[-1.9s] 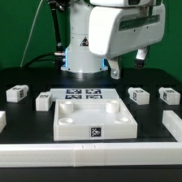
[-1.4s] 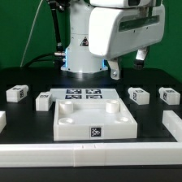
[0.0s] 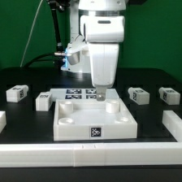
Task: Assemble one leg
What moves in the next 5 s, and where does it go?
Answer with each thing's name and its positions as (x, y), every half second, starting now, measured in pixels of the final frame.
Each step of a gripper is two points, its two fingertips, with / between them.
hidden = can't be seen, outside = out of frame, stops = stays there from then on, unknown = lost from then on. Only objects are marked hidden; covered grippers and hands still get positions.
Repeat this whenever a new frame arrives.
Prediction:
white square tabletop: (94, 120) (94, 120) (94, 120) (94, 120) (93, 120) (92, 122) (91, 124) (95, 125) (109, 128) (121, 129) (131, 132)
gripper: (100, 98)/(98, 87) (99, 100)/(97, 88) (99, 107)/(97, 97) (96, 110)/(94, 99) (96, 114)/(95, 103) (96, 111)/(96, 106) (96, 109)/(96, 108) (98, 110)/(98, 109) (105, 112)/(105, 111) (120, 114)/(119, 113) (133, 116)/(132, 115)

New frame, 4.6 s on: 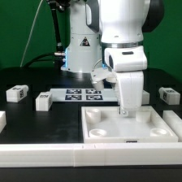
white square tabletop: (126, 130) (132, 132) (136, 133) stops
gripper: (123, 114)/(123, 113) (133, 116)/(133, 115) (133, 118)/(131, 114) (135, 122)/(129, 111) (138, 115)/(133, 104) (142, 99)/(139, 91) (138, 100)/(149, 92) (148, 97)/(170, 91) (155, 95)/(180, 90) (170, 93)/outside (170, 93)/outside

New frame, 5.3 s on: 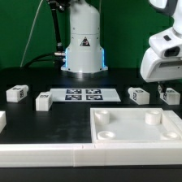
white table leg with tags: (170, 96) (170, 96) (170, 96) (170, 96) (170, 94) (171, 86) (171, 78) (162, 76) (153, 75) (149, 75) (154, 79)
gripper: (167, 92)/outside (165, 95)/outside (158, 98)/(180, 96) (162, 97)/(176, 96) (164, 97)/(173, 96) (165, 84)/(175, 84) (168, 79)/(179, 78) (167, 80)/(178, 78) (141, 71)/(153, 70) (143, 73)/(154, 72) (147, 77)/(160, 76)

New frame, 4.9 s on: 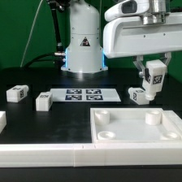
white table leg with tags: (154, 79) (154, 80) (156, 84) (157, 89) (158, 94) (167, 106) (173, 109) (175, 113) (175, 117) stops
gripper: (148, 77)/(160, 75) (147, 77)/(159, 75) (146, 81)/(159, 80) (150, 85)/(164, 84) (148, 90)/(162, 89) (158, 101)/(173, 99) (164, 106)/(179, 104) (168, 109)/outside (168, 116)/(180, 114) (167, 116)/(180, 114) (159, 117)/outside

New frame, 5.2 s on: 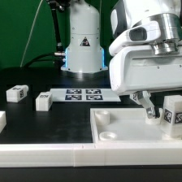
gripper: (158, 117)/outside (158, 108)/outside (164, 108)/outside (160, 107)/outside (159, 108)/outside (169, 108)/outside (166, 107)/outside (162, 106)/(180, 106) (164, 104)/(176, 107) (165, 104)/(178, 107) (154, 107)/outside

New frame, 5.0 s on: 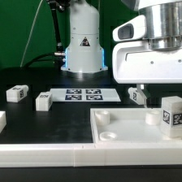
gripper: (154, 107)/outside (154, 115)/outside (159, 115)/outside (169, 114)/outside (164, 113)/(180, 113) (165, 112)/(180, 114) (169, 112)/(177, 114) (173, 111)/(176, 114) (166, 111)/outside (160, 111)/outside (161, 111)/outside

